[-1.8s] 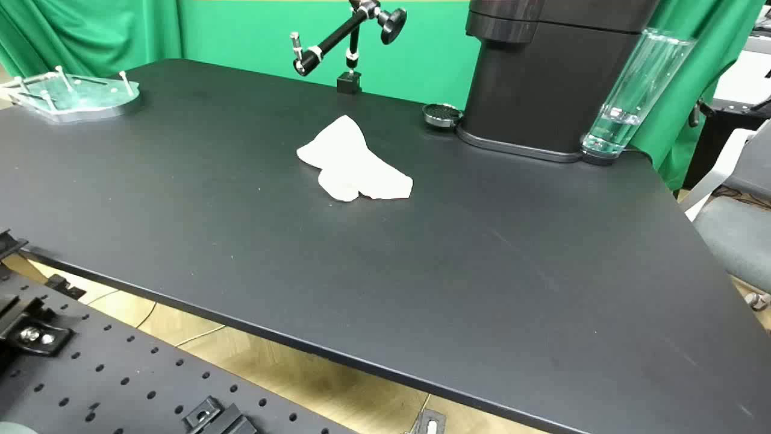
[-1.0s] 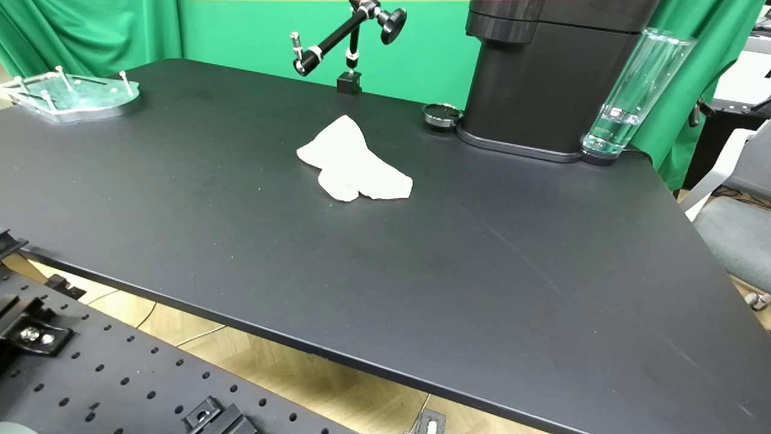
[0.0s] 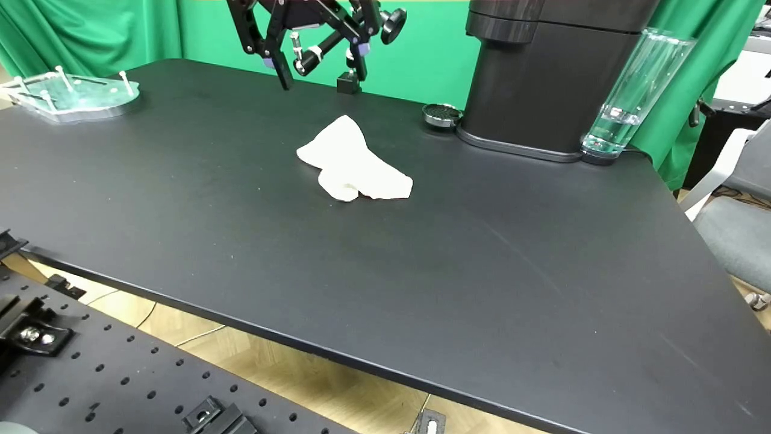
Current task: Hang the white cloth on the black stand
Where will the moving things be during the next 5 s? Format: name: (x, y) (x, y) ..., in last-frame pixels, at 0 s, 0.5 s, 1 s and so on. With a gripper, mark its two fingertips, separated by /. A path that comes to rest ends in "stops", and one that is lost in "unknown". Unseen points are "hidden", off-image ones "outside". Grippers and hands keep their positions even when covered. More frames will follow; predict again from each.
white cloth: (352, 163) (352, 163) (352, 163) (352, 163) (351, 163) (353, 163) (356, 163) (355, 130) (346, 52) (337, 32) (327, 36)
black two-finger gripper: (287, 89)/(363, 80) (293, 134)/(366, 131) (304, 172)/(375, 174) (338, 166)/(400, 164) (335, 154)/(387, 158) (335, 144)/(371, 152) (352, 132)/(367, 142) (363, 89)/(369, 95) (356, 16)/(362, 20) (335, 4)/(341, 6) (317, 9)/(323, 14)

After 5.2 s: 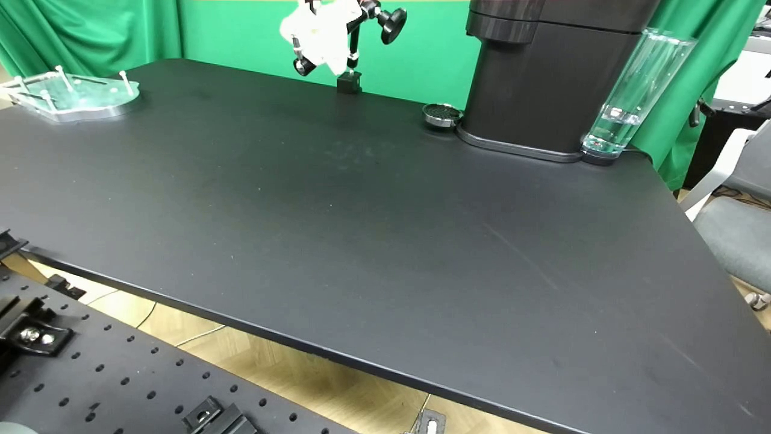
white cloth: (322, 30) (324, 45) (317, 45) (313, 45) (314, 52) (313, 59) (318, 61) (320, 58) stops
black two-finger gripper: (308, 8)/(314, 13) (307, 16)/(312, 20) (292, 20)/(297, 21) (289, 18)/(295, 20) (303, 22)/(309, 27) (311, 28)/(317, 33) (315, 32)/(321, 37) (305, 31)/(311, 35) (297, 24)/(303, 29) (289, 26)/(309, 31) (283, 29)/(320, 36)

